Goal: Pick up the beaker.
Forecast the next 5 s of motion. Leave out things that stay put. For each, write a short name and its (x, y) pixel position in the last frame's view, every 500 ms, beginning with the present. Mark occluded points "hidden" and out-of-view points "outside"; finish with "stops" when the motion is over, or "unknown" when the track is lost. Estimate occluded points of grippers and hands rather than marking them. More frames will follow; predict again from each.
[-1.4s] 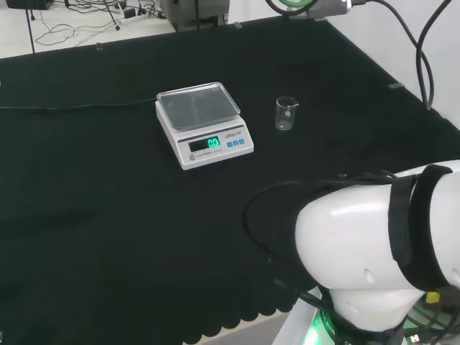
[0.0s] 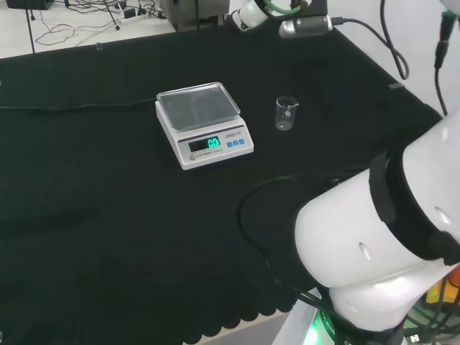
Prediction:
robot's hand: (245, 9) (249, 28) (257, 28) (257, 34) (276, 55) (280, 64) (279, 75) (276, 83) (273, 91) (279, 95) (279, 96)

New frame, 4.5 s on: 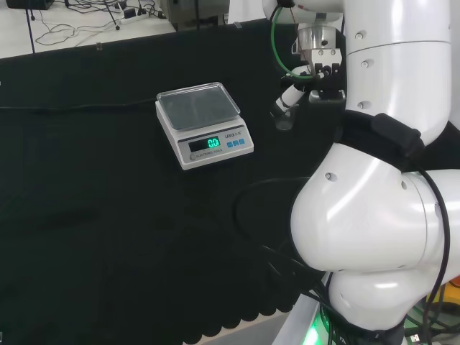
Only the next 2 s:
robot's hand: (279, 95) (279, 96) (280, 108) (281, 111) (281, 92)

